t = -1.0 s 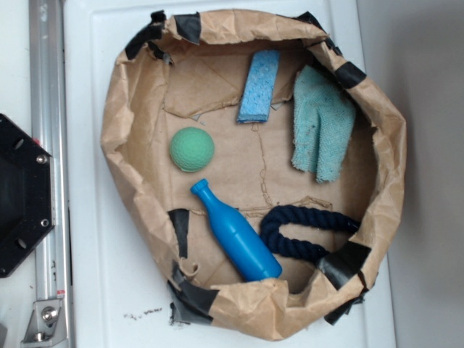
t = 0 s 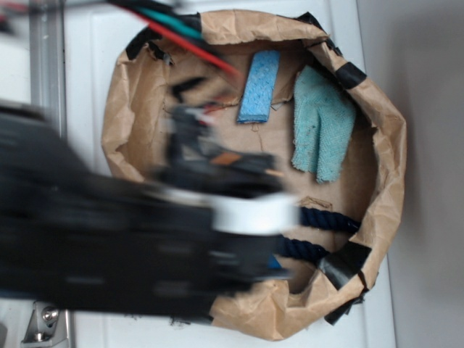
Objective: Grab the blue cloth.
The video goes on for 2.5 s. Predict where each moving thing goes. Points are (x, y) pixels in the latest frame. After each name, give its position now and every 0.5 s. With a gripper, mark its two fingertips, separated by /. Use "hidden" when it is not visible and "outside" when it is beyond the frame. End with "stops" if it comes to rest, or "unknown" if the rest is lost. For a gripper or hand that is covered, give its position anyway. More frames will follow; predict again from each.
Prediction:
light blue cloth: (322, 123) hidden (322, 123) (321, 127) (321, 132) (320, 136)
black robot gripper: (187, 116)/(185, 217) (297, 93)/(295, 172) (318, 109)/(316, 138) (318, 114)/(316, 138) (318, 120)/(316, 139) (318, 125)/(316, 139)

